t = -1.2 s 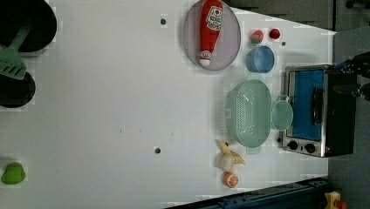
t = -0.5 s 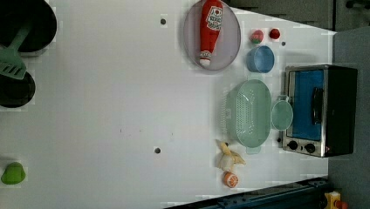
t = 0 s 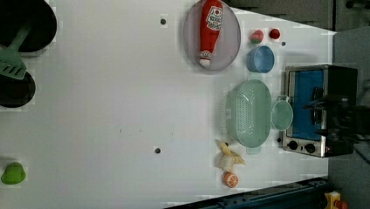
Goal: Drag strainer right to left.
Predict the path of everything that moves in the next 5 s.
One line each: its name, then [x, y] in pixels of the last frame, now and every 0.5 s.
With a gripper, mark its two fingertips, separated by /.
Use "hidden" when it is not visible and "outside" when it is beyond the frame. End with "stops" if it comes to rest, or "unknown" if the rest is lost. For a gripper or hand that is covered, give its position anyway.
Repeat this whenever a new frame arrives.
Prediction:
green oval strainer: [249, 114] [249, 114] [249, 114] [247, 113] [237, 112] [221, 112] [205, 112] [190, 110] [172, 109] [151, 109] [134, 110]
black robot gripper: [303, 107]/[315, 132] [263, 103]/[271, 126] [247, 100]/[249, 124] [236, 102]/[235, 126] [226, 102]/[226, 126] [209, 102]/[210, 126] [192, 101]/[193, 127] [176, 99]/[177, 127] [157, 97]/[159, 126] [135, 96]/[137, 126] [118, 97]/[119, 128]

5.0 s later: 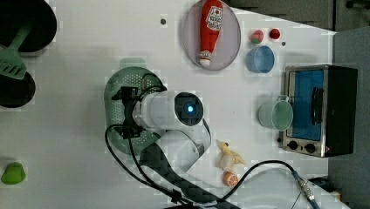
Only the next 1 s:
black robot gripper: [114, 98]/[115, 128] [161, 93]/[170, 125] [205, 89]/[221, 123]

